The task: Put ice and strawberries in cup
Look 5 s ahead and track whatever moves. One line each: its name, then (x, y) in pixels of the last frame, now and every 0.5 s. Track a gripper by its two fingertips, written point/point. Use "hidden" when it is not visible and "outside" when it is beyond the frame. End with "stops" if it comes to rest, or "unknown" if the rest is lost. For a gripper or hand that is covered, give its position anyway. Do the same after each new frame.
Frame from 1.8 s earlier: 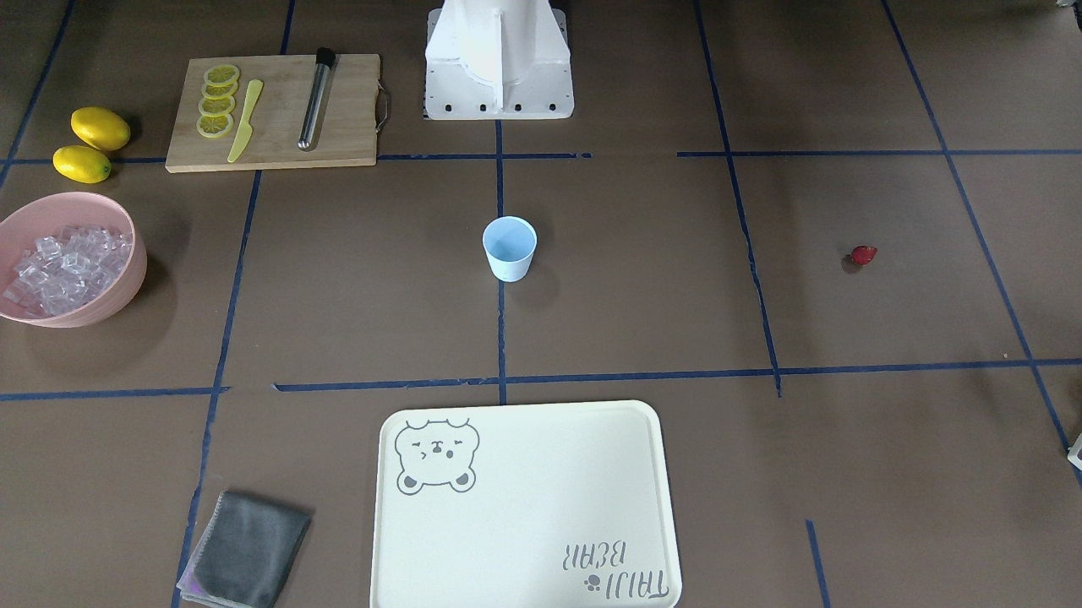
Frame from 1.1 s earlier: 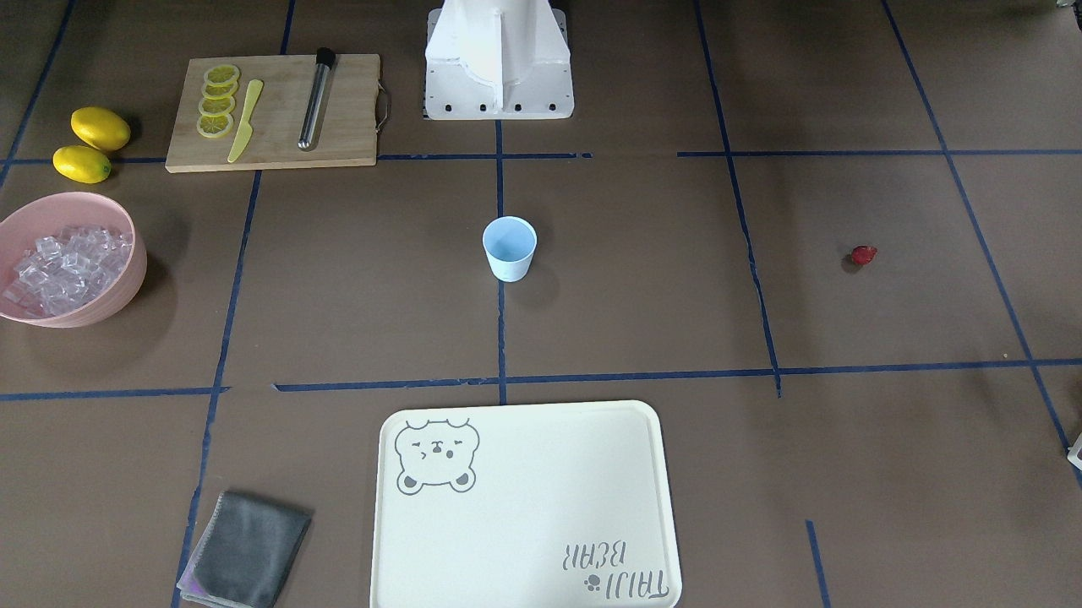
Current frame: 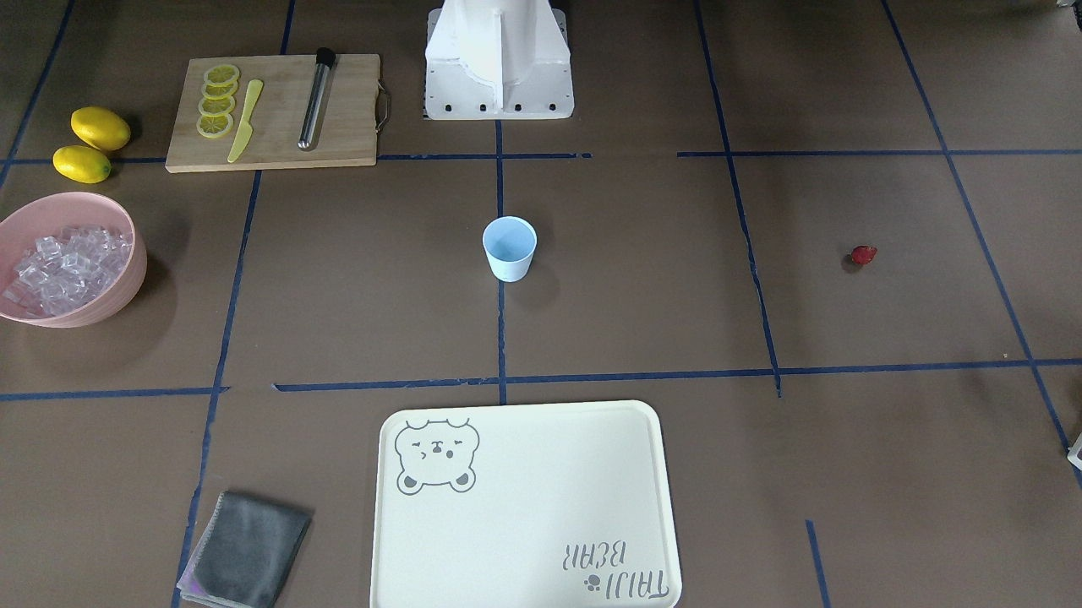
robot's right gripper: outside outside outside outside outside (14, 258)/outside (30, 262)/outside (35, 268)/outside (43, 267)/(1, 280) (51, 270)/(10, 283) (52, 273)/(11, 286)

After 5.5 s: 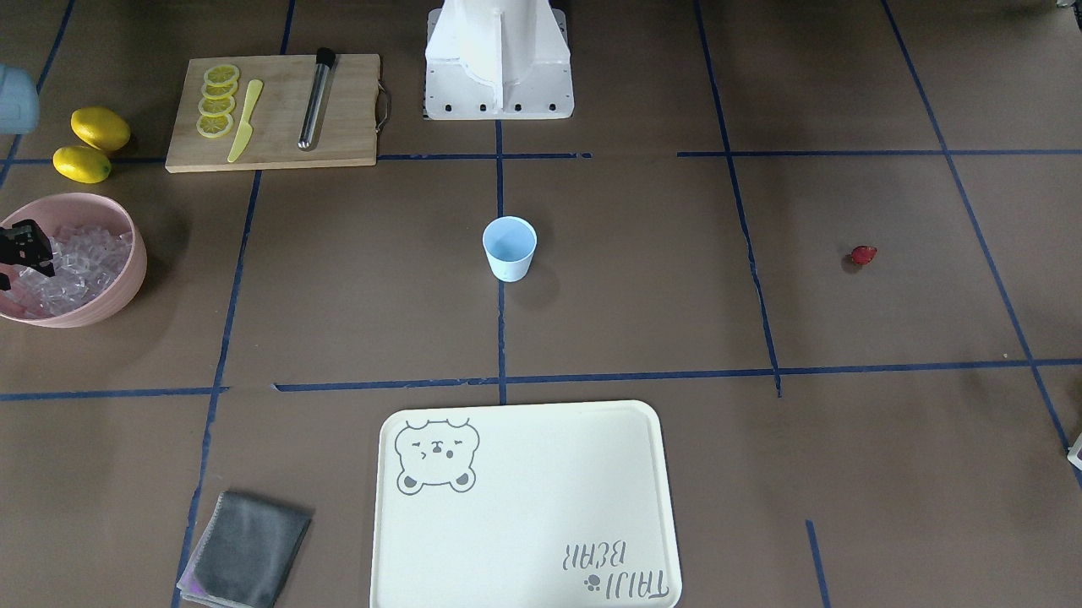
clear ice cube: (30, 275) (32, 278) (32, 277) (25, 269) (7, 247) (54, 229) (204, 216) (354, 203) (453, 214) hidden hidden
robot's right gripper: (50, 271)/(10, 284) (49, 272)/(13, 283) (43, 276)/(25, 282) (39, 268)/(20, 274) (8, 236)/outside (37, 228)/(15, 235) (205, 217)/(185, 224) (367, 200)/(348, 205) (468, 211)/(450, 214) (517, 228)/(500, 230) (525, 230)/(508, 232)

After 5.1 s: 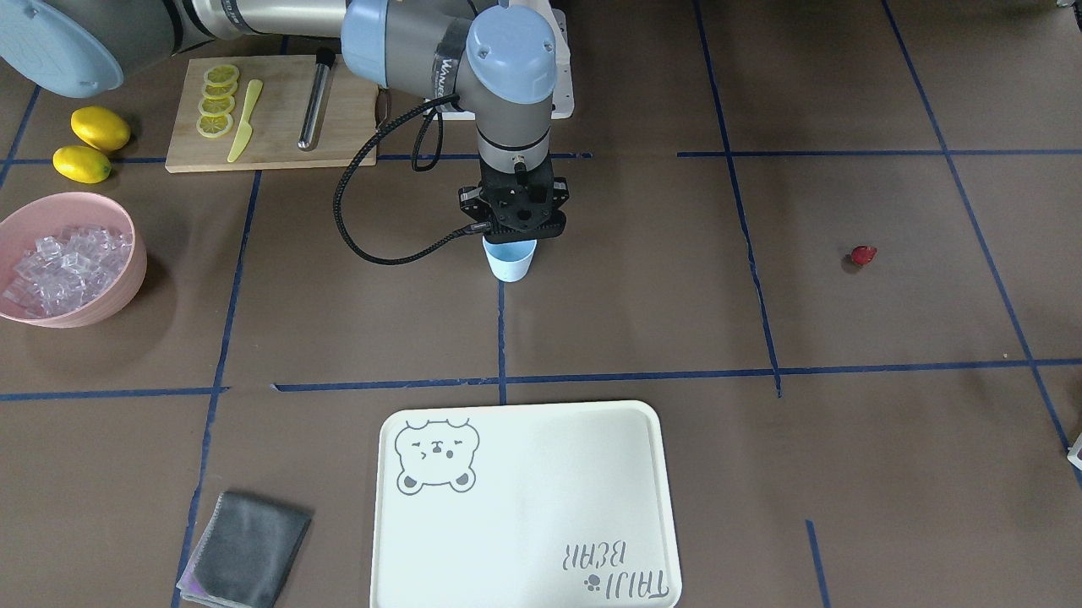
robot's right gripper: (524, 231)/(508, 233) (524, 231)/(507, 233) (535, 229)/(494, 234) (539, 227)/(489, 234) (480, 221)/(409, 229) (327, 204)/(249, 218) (195, 195)/(116, 215) (106, 202)/(30, 225) (69, 223)/outside (68, 232)/outside (80, 233)/(18, 251)

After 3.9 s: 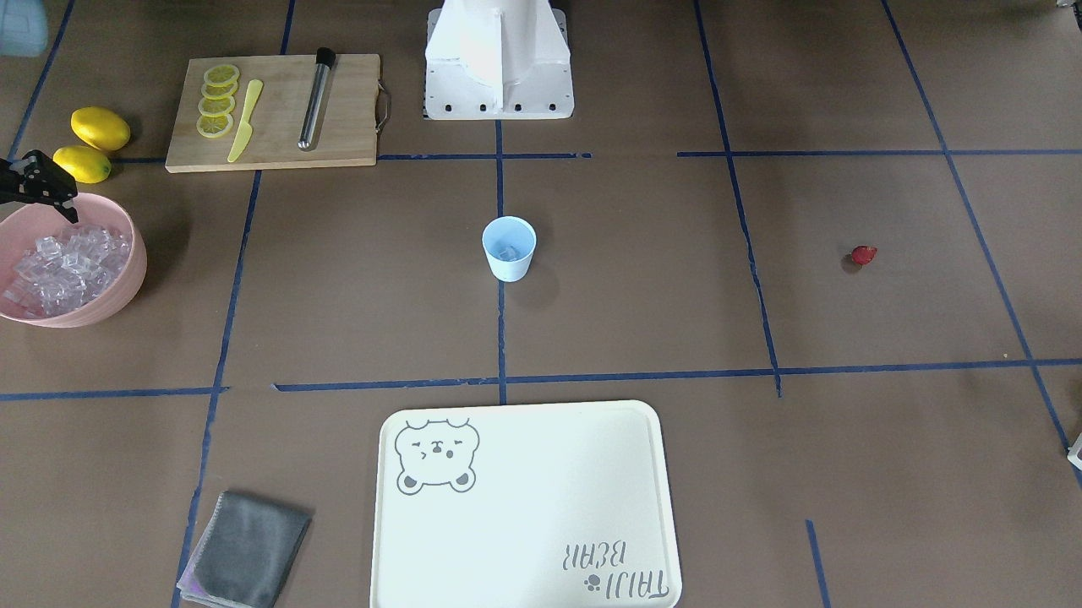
clear ice cube: (49, 248) (49, 248) (49, 248) (49, 248) (49, 248) (49, 248) (49, 248) (49, 248) (49, 248) (34, 227) (26, 208)
robot's right gripper: (73, 219)/outside (67, 231)/outside (77, 233)/(12, 252) (80, 231)/(21, 249) (74, 232)/(22, 249) (70, 237)/(28, 249) (70, 238)/(31, 250) (69, 239)/(35, 250) (61, 243)/(45, 248) (51, 233)/(34, 238) (39, 203)/(20, 208)

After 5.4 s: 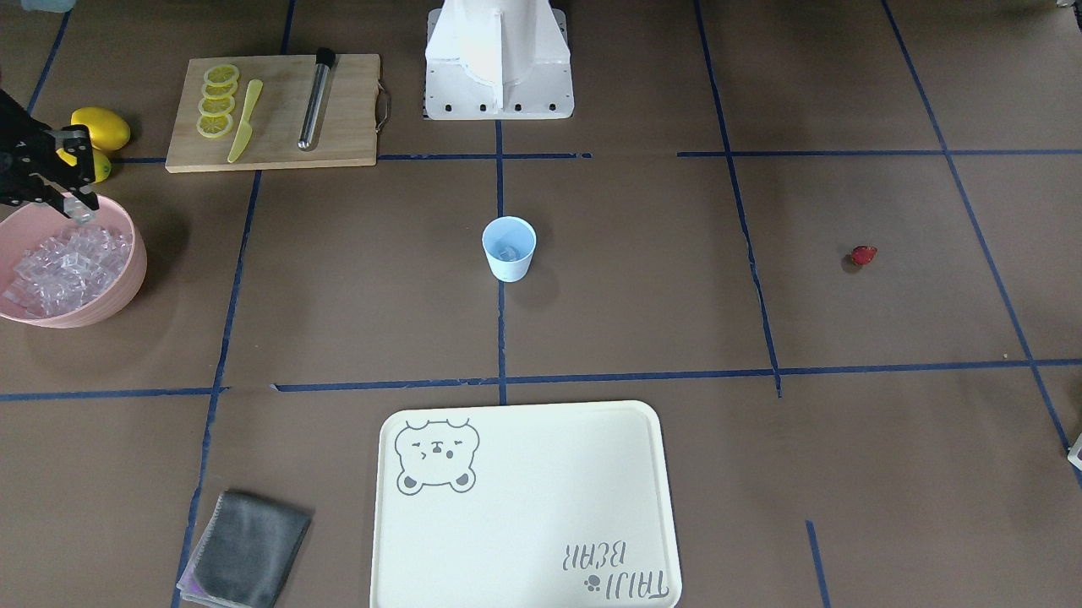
clear ice cube: (78, 209) hidden hidden hidden hidden hidden hidden hidden hidden hidden (511, 252)
robot's right gripper: (96, 205)/(77, 211) (293, 213)/(275, 217) (453, 223)/(436, 226) (528, 244)/(512, 246) (526, 242)/(510, 244) (519, 238)/(504, 239) (519, 234)/(504, 236) (531, 230)/(490, 234) (539, 214)/(479, 220) (469, 209)/(398, 215) (301, 204)/(222, 219)

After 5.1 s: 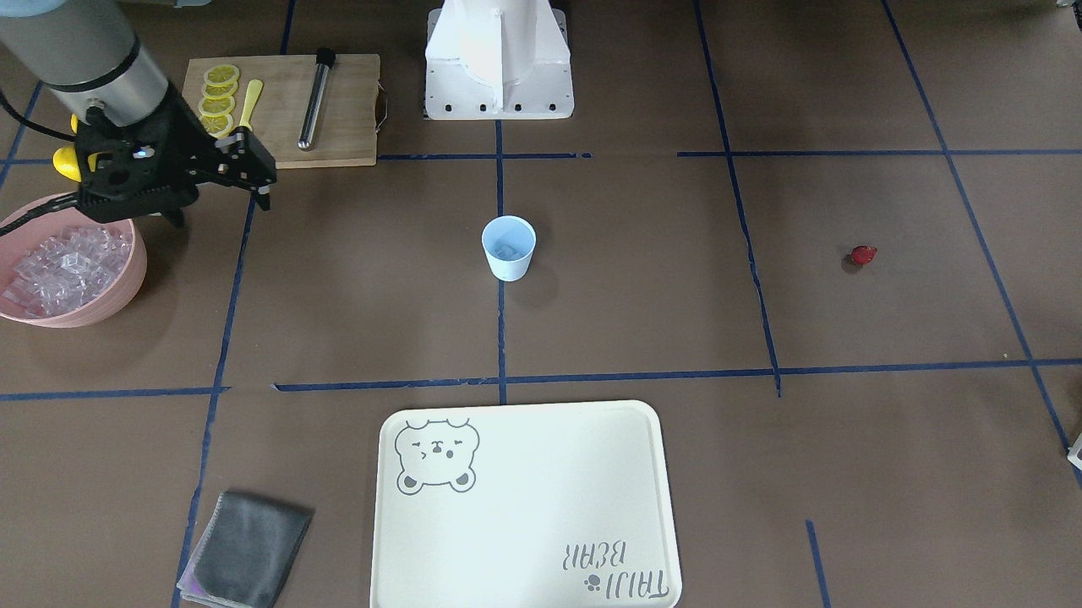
clear ice cube: (74, 263) (74, 263) (74, 263) (74, 263) (74, 263) (74, 263) (74, 263) (74, 263) (74, 263) (53, 241) (34, 220)
robot's right gripper: (268, 206)/(189, 222) (153, 208)/(77, 228) (107, 209)/(35, 226) (99, 230)/(28, 244) (98, 247)/(29, 258) (105, 251)/(37, 261) (108, 253)/(46, 264) (104, 255)/(53, 266) (95, 258)/(66, 265) (78, 253)/(60, 258) (57, 215)/(38, 220)

